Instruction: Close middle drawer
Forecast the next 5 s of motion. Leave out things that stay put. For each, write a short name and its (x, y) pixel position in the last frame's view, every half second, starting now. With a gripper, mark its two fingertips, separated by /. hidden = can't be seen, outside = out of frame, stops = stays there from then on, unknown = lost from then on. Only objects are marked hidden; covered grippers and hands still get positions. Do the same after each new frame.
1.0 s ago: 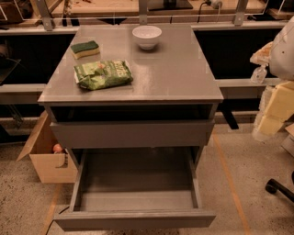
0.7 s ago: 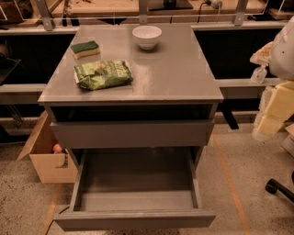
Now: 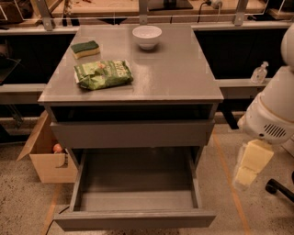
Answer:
gray drawer: (135, 186) (135, 186) (135, 186) (135, 186) (135, 186) (135, 186) (135, 186) (135, 186) (135, 186) (135, 184) (135, 178)
robot gripper: (241, 188)/(236, 183) (232, 221)/(227, 215) (228, 231)/(224, 227) (224, 233)/(220, 232) outside outside outside outside outside (179, 233)/(175, 233) (175, 233)/(170, 227)

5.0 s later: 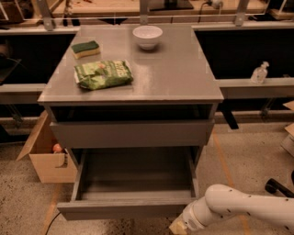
gray drawer: (135, 178) (135, 166) (135, 162) (135, 162) (135, 159) (135, 156) (135, 153) (135, 150) (135, 146) stops
robot gripper: (175, 233)/(170, 227) (164, 219)/(159, 213) (160, 214)/(155, 208) (157, 204)/(153, 198) (155, 195)/(151, 189) (153, 186)/(149, 181) (151, 179)/(147, 174) (149, 176)/(145, 171) (146, 173)/(142, 168) (147, 174)/(143, 169) (151, 179)/(147, 174)

